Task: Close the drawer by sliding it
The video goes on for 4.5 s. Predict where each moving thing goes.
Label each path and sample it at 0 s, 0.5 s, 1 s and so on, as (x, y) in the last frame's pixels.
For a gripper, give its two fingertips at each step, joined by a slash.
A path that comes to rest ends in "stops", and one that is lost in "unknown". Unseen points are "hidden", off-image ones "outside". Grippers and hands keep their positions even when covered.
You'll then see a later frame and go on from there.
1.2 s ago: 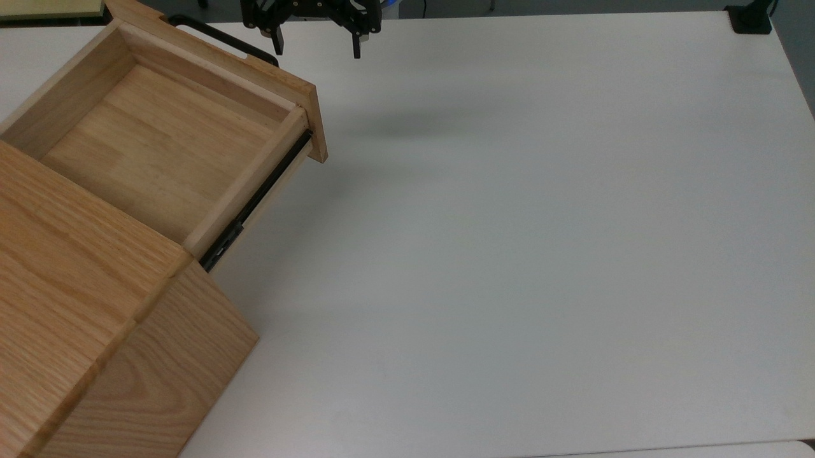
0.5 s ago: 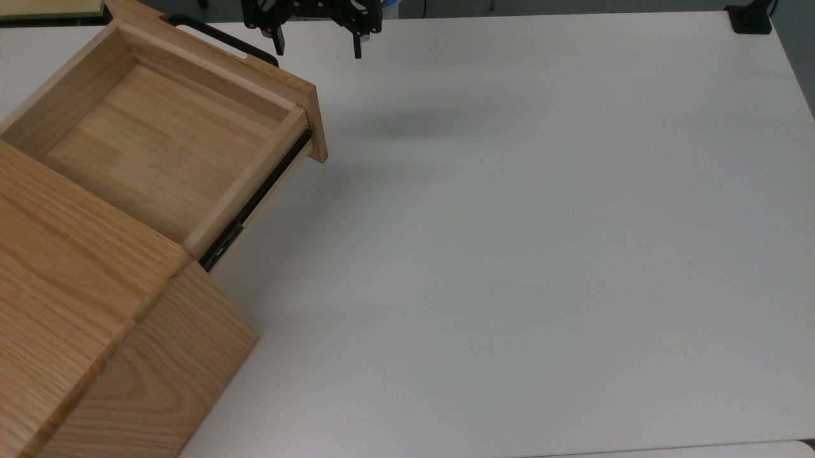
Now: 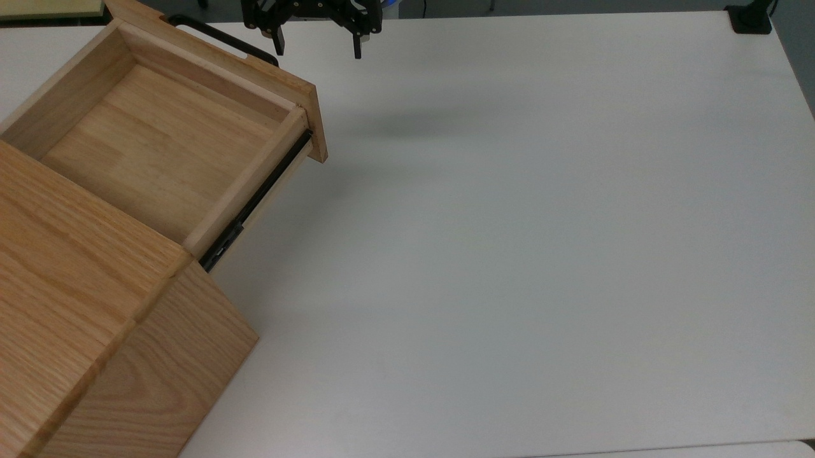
wooden drawer with black handle: (167, 140) (167, 140) (167, 140) (167, 140) (165, 142) (149, 159) (111, 205) (59, 266) (45, 283) (45, 284)
gripper: (285, 50)/(356, 53) (282, 51)/(353, 51) (268, 28)/(340, 20) (245, 3)/(289, 3) (262, 26)/(270, 28) (224, 56)/(229, 58) (182, 105)/(187, 108) (133, 174)/(137, 176) (118, 190)/(123, 193) (157, 109)/(181, 123)

